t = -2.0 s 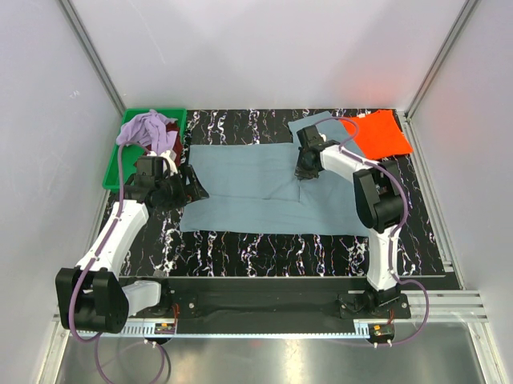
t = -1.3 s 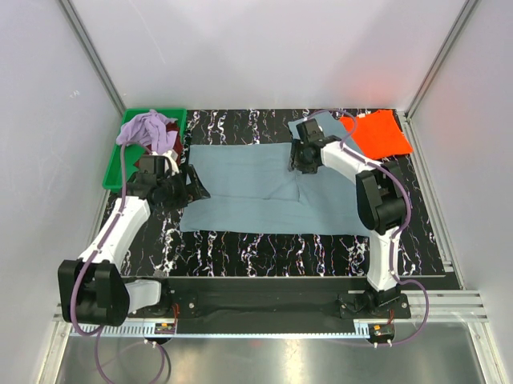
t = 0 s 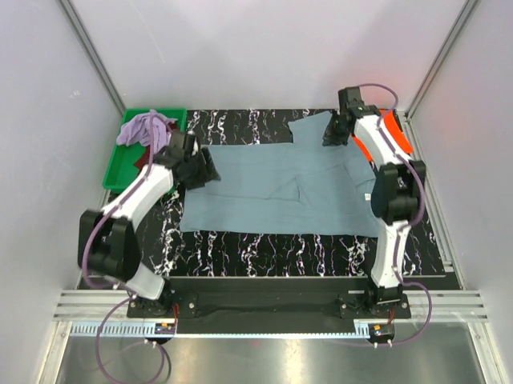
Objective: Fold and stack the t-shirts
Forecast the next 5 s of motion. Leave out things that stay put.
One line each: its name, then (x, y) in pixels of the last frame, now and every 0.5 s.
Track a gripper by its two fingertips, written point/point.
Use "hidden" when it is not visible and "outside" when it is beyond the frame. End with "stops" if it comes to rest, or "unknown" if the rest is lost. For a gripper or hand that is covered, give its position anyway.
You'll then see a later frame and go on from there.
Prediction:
grey-blue t-shirt: (285, 185) (285, 185) (285, 185) (284, 190) (283, 193) (283, 194) (284, 195) (284, 197) stops
robot's left gripper: (204, 185)/(218, 178) (202, 220)/(203, 219) (189, 227)/(189, 227) (187, 228)/(187, 228) (170, 246)/(170, 246) (173, 224)/(174, 223) (191, 235)/(191, 235) (179, 244)/(179, 244) (184, 216)/(189, 211) (192, 174)/(202, 169) (201, 184)/(211, 178)
robot's right gripper: (324, 145)/(324, 145) (341, 203)/(341, 203) (347, 217)/(347, 217) (348, 223)/(348, 223) (350, 233)/(350, 233) (350, 229)/(350, 229) (342, 222)/(342, 222) (345, 227)/(345, 227) (342, 207)/(347, 210) (318, 145)/(328, 148) (291, 133)/(301, 134)

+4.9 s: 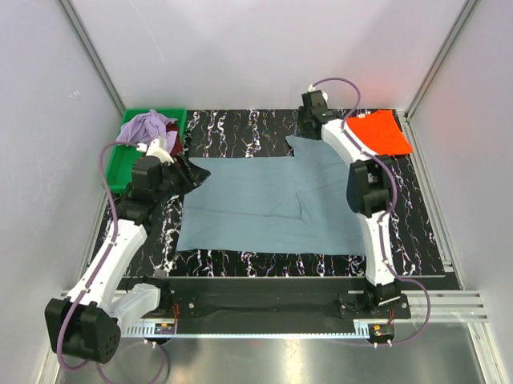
grey-blue t-shirt: (285, 200) (285, 200) (285, 200) (285, 200) (285, 200) (285, 200) (285, 200) (285, 200) (284, 203) (283, 207) (283, 210)
robot's left gripper: (199, 177)/(209, 172) (206, 187)/(215, 182) (207, 186)/(216, 181) (209, 186)/(217, 181) (206, 183)/(215, 177) (208, 181)/(216, 176) (208, 181)/(216, 175) (207, 178)/(215, 172) (203, 179)/(211, 174) (200, 189)/(208, 184) (201, 192)/(210, 185)
robot's right gripper: (297, 135)/(307, 136) (285, 136)/(295, 136) (286, 137)/(294, 136) (287, 136)/(293, 136) (284, 138)/(289, 137) (286, 138)/(290, 137) (289, 137)/(289, 137) (302, 129)/(302, 129) (313, 135)/(313, 135) (326, 180)/(326, 180) (315, 175)/(324, 177)

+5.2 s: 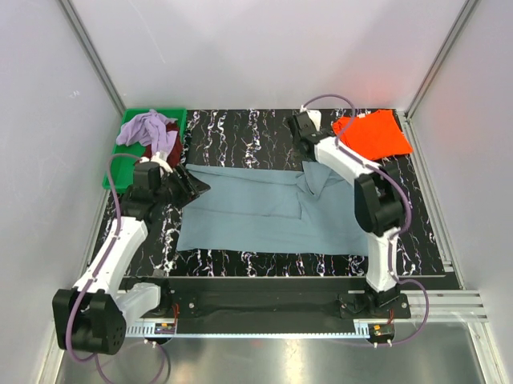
robot's left gripper: (198, 194)/(208, 186) (196, 188)/(206, 180) (189, 178)/(200, 170) (179, 168)/(192, 160) (185, 173)/(197, 164) (188, 176)/(197, 166) (192, 175)/(199, 166) (191, 177)/(198, 168) (194, 172)/(195, 170) (193, 163)/(193, 163) (192, 165)/(192, 165)
robot's right gripper: (300, 157)/(310, 158) (301, 159)/(309, 159) (312, 159)/(312, 159) (341, 140)/(341, 140) (352, 164)/(352, 164) (353, 165)/(353, 165) (350, 167)/(350, 167) (349, 167)/(349, 167) (349, 167)/(349, 167) (357, 164)/(357, 164) (370, 158)/(370, 158)

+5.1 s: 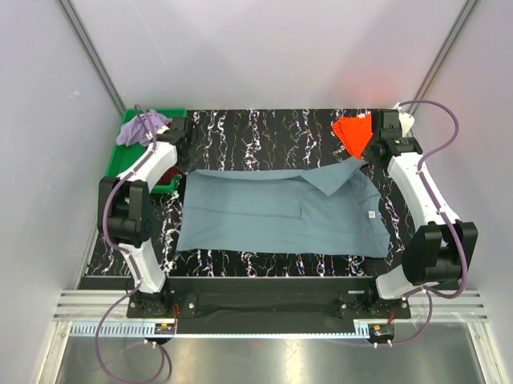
robot's left gripper: (192, 169)/(192, 169) (195, 188)/(195, 188) (195, 198)/(195, 198) (192, 200)/(192, 200) (190, 202)/(190, 202) (188, 207)/(190, 206) (185, 200)/(196, 194) (201, 202)/(211, 197) (202, 196)/(213, 190) (197, 195)/(207, 189) (196, 194)/(206, 188)
robot's right gripper: (371, 159)/(371, 159) (382, 176)/(382, 176) (384, 192)/(384, 192) (381, 206)/(381, 206) (381, 212)/(381, 212) (379, 218)/(379, 218) (367, 204)/(377, 210) (363, 184)/(372, 189) (363, 178)/(370, 183) (370, 183)/(370, 183) (372, 178)/(372, 178)

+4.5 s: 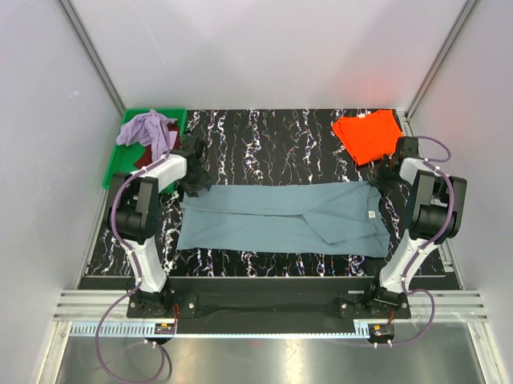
robot's left gripper: (197, 195)/(207, 189) (196, 194)/(206, 187) (206, 177)/(220, 171) (291, 211)/(304, 209) (316, 239)/(328, 238) (319, 230)/(329, 231) (319, 233)/(329, 233) (324, 231)/(326, 231) (319, 235)/(319, 235) (318, 233)/(318, 233) (314, 234)/(314, 234)
robot's right gripper: (370, 184)/(370, 184) (371, 178)/(372, 178) (388, 178)/(393, 182) (369, 222)/(373, 227) (371, 220)/(375, 226) (385, 197)/(390, 204) (387, 197)/(392, 203) (387, 196)/(392, 202) (387, 198)/(393, 204) (386, 200)/(391, 206) (362, 224)/(368, 230)

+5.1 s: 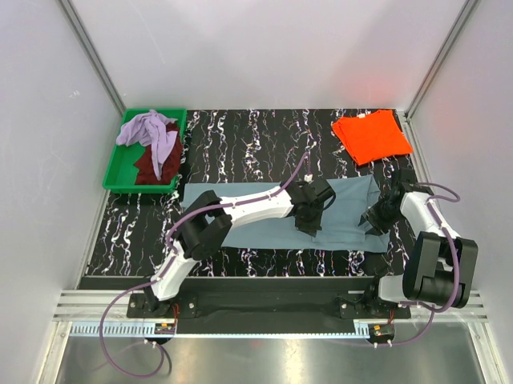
robot's left gripper: (314, 234)/(314, 234) (313, 232)/(313, 232) (300, 232)/(313, 234) (307, 234)/(319, 236) (302, 235)/(314, 237) (310, 236)/(311, 236) (309, 234)/(309, 234) (309, 233)/(310, 233) (312, 223)/(312, 223) (320, 216)/(320, 216) (324, 206)/(324, 206)
robot's right gripper: (360, 225)/(366, 232) (361, 226)/(364, 230) (367, 220)/(372, 226) (362, 225)/(367, 231) (364, 218)/(370, 225) (369, 213)/(375, 219) (365, 218)/(372, 224) (359, 227)/(364, 234) (360, 223)/(364, 227) (357, 229)/(359, 232) (352, 230)/(356, 235)

